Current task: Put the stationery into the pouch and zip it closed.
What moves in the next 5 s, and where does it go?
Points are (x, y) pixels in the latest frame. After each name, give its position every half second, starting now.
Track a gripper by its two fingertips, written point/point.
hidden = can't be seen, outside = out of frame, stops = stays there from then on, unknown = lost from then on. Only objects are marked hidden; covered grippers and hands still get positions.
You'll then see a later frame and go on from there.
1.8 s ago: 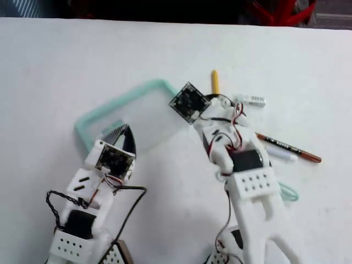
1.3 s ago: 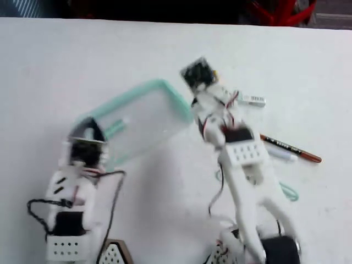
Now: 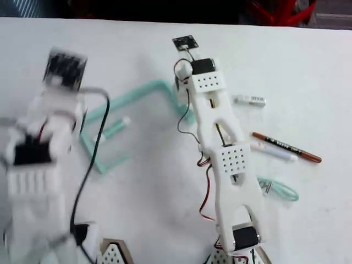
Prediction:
clear pouch with mint green trim: (134, 124) (134, 124) (138, 126) (144, 130) (147, 133) (147, 136) (150, 135) (156, 131) (158, 130) stops
green and white glue stick: (112, 131) (112, 131) (116, 133) (124, 137) (130, 145) (135, 157) (140, 160) (142, 153) (140, 149) (141, 158) (142, 157)
left gripper: (65, 104)/(70, 106) (76, 106)/(81, 108) (90, 111)/(96, 113) (107, 116)/(113, 119) (105, 125)/(111, 128) (90, 135)/(96, 139) (85, 141)/(91, 145) (95, 140)/(101, 144) (96, 139)/(102, 143) stops
right gripper: (183, 99)/(189, 98) (185, 99)/(190, 98) (188, 100)/(193, 99) (192, 100)/(197, 99) (191, 101)/(197, 100) (188, 103)/(193, 101) (185, 105)/(191, 103) (187, 108)/(192, 107) (195, 113)/(200, 112) (194, 121)/(200, 120) (191, 121)/(197, 120)

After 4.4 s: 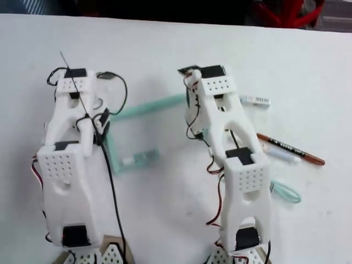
clear pouch with mint green trim: (158, 131) (159, 131) (162, 129) (167, 128) (170, 129) (162, 130) (156, 133) (155, 133) (153, 134) (151, 135) (150, 136)
green and white glue stick: (141, 158) (142, 157) (144, 155) (148, 153) (150, 149) (142, 154) (134, 154) (134, 156) (132, 156) (129, 157) (127, 157)
left gripper: (96, 139)/(102, 143) (97, 138)/(103, 143) (100, 137)/(106, 141) (104, 136)/(110, 140) (119, 134)/(125, 138) (109, 136)/(115, 139) (101, 136)/(107, 140) (100, 136)/(106, 140) (98, 136)/(105, 139) stops
right gripper: (195, 121)/(200, 120) (192, 121)/(197, 120) (194, 120)/(199, 119) (209, 119)/(214, 118) (230, 115)/(236, 115) (222, 119)/(227, 118) (206, 121)/(211, 120) (201, 125)/(207, 124) (199, 128)/(204, 127) (196, 132)/(201, 131) (181, 138)/(187, 136)

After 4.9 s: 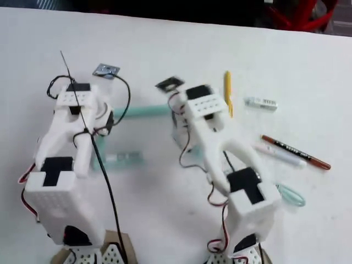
clear pouch with mint green trim: (150, 136) (150, 136) (150, 136) (150, 136) (150, 136) (159, 136) (168, 137) (169, 134) (171, 130) (172, 124) (171, 117)
green and white glue stick: (127, 157) (127, 158) (127, 158) (127, 157) (127, 157) (136, 141) (144, 139) (146, 134) (149, 130) (150, 124) (150, 117)
left gripper: (97, 135)/(103, 139) (97, 135)/(103, 139) (97, 135)/(103, 139) (97, 135)/(103, 139) (97, 135)/(103, 139) (116, 142)/(120, 147) (125, 157)/(127, 162) (124, 154)/(126, 159) (123, 150)/(125, 155) (126, 144)/(128, 149) (131, 138)/(133, 143)
right gripper: (181, 137)/(187, 135) (180, 141)/(186, 139) (180, 139)/(186, 137) (182, 130)/(188, 129) (188, 125)/(193, 124) (207, 122)/(213, 122) (216, 120)/(221, 120) (216, 120)/(222, 120) (217, 121)/(222, 121) (226, 115)/(231, 115) (240, 107)/(246, 108)

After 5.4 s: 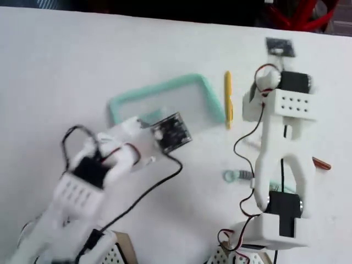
clear pouch with mint green trim: (166, 114) (166, 114) (166, 114) (166, 114) (164, 120) (163, 122) stops
left gripper: (134, 137)/(136, 141) (135, 142)/(138, 146) (173, 121)/(176, 124) (178, 119)/(182, 122) (179, 125)/(182, 130) (179, 130)/(183, 137) (180, 135)/(184, 145) (180, 139)/(186, 150) (180, 135)/(185, 146) (184, 130)/(188, 139) (194, 127)/(197, 134)
right gripper: (252, 107)/(257, 108) (251, 108)/(257, 109) (251, 119)/(256, 120) (250, 120)/(256, 121) (250, 120)/(256, 121) (256, 121)/(261, 123) (263, 123)/(268, 125) (269, 124)/(273, 126) (267, 124)/(272, 126) (267, 123)/(272, 125) (272, 125)/(277, 127)

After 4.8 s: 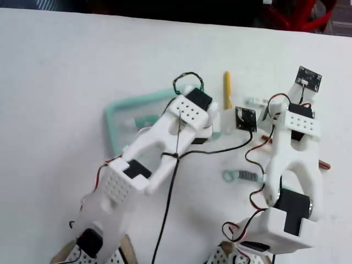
clear pouch with mint green trim: (161, 123) (162, 123) (165, 123) (149, 125) (125, 131) (124, 131) (124, 131) (124, 131) (124, 131) (124, 131) (122, 130)
green and white glue stick: (146, 120) (147, 121) (149, 121) (134, 119) (116, 117) (115, 117) (115, 117) (115, 117) (115, 117) (115, 117) (113, 115)
left gripper: (191, 128)/(194, 136) (198, 126)/(201, 131) (204, 125)/(207, 129) (196, 132)/(198, 137) (171, 148)/(171, 155) (157, 146)/(159, 153) (152, 146)/(161, 155) (153, 148)/(175, 162) (156, 151)/(187, 171) (164, 155)/(188, 189) (168, 158)/(186, 203)
right gripper: (267, 123)/(272, 125) (278, 127)/(283, 129) (285, 128)/(290, 131) stops

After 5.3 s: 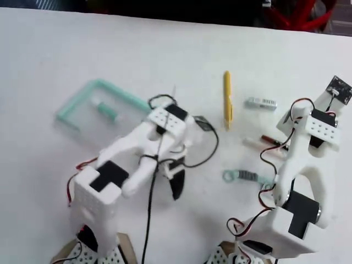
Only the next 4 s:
clear pouch with mint green trim: (115, 126) (108, 120) (102, 113) (99, 108) (95, 103) (92, 99) (92, 99) (92, 93) (94, 83)
green and white glue stick: (107, 111) (101, 101) (95, 93) (94, 89) (92, 86) (91, 82) (91, 82) (92, 78) (95, 69)
left gripper: (157, 157)/(176, 200) (119, 146)/(146, 184) (87, 137)/(120, 169) (78, 134)/(110, 163) (69, 132)/(100, 157) (59, 130)/(87, 148) (62, 138)/(77, 152) (64, 131)/(73, 141) (65, 112)/(71, 119)

